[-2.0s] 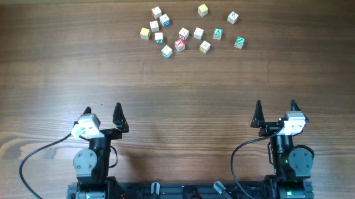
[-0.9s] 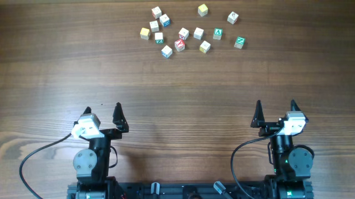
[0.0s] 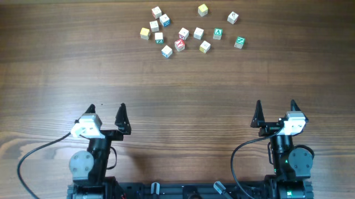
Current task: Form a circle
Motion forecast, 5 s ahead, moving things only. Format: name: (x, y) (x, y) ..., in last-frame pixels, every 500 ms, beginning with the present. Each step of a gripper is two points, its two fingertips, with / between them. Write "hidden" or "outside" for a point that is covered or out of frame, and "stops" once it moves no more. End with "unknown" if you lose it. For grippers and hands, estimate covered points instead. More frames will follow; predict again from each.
robot's left gripper: (94, 105)/(122, 104) (87, 78)/(119, 77) (129, 29)/(159, 36) (145, 40)/(169, 46) (152, 47)/(174, 54) (161, 46)/(177, 52) (164, 52)/(171, 55) (183, 53)/(188, 56) (210, 79)/(214, 82) (211, 83)/(217, 88) (209, 80)/(216, 86)

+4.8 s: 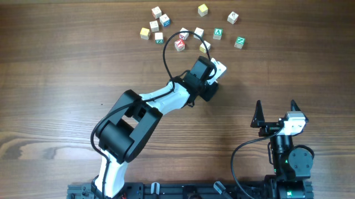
robot's left gripper: (210, 81)/(216, 86) (209, 80)/(216, 86) (210, 80)/(216, 85) (207, 79)/(215, 84) (202, 74)/(221, 87) (180, 14)/(206, 25) (177, 27)/(198, 36) (172, 27)/(191, 35) (174, 26)/(190, 35) (178, 27)/(189, 33) (180, 30)/(187, 33)

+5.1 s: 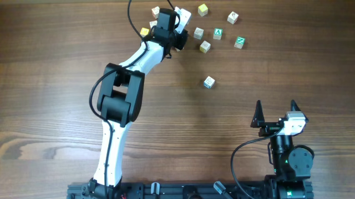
robot's left gripper: (180, 30)/(186, 33) (181, 18)/(187, 21) (215, 44)/(220, 48) (225, 54)/(230, 57) (228, 67)/(233, 70) (228, 70)/(233, 72) (222, 69)/(227, 71) (219, 70)/(226, 73) stops

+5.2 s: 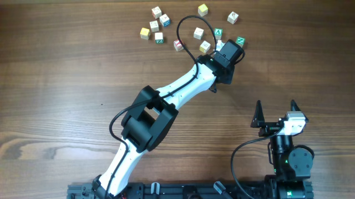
robot's left gripper: (218, 71)/(225, 73) (217, 72)/(225, 74) (217, 73)/(225, 74) (216, 73)/(225, 74) (216, 73)/(226, 73) (218, 70)/(228, 71) (203, 56)/(217, 57) (172, 34)/(197, 35) (156, 29)/(185, 29) stops

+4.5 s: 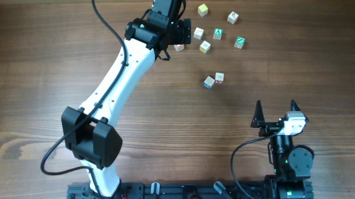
robot's right gripper: (259, 101)/(290, 101) (255, 100)/(283, 98) (254, 98)/(270, 95) (239, 51)/(261, 49) (225, 45)/(243, 49) (208, 30)/(230, 34) (208, 32)/(226, 35) (212, 30)/(221, 32) (216, 31)/(222, 32) (250, 20)/(259, 22) (268, 67)/(277, 68)

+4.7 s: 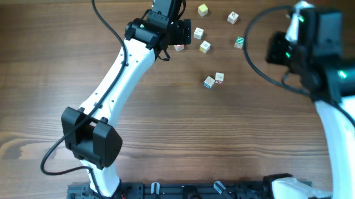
robot's right gripper: (272, 44)/(282, 46) (251, 74)/(260, 75) (235, 86)/(242, 85) (230, 87)/(236, 86) (227, 84)/(235, 83) (227, 83)/(235, 82) (238, 76)/(242, 77) (244, 91)/(244, 91) (239, 92)/(239, 92) (237, 88)/(237, 88) (235, 85)/(236, 85)

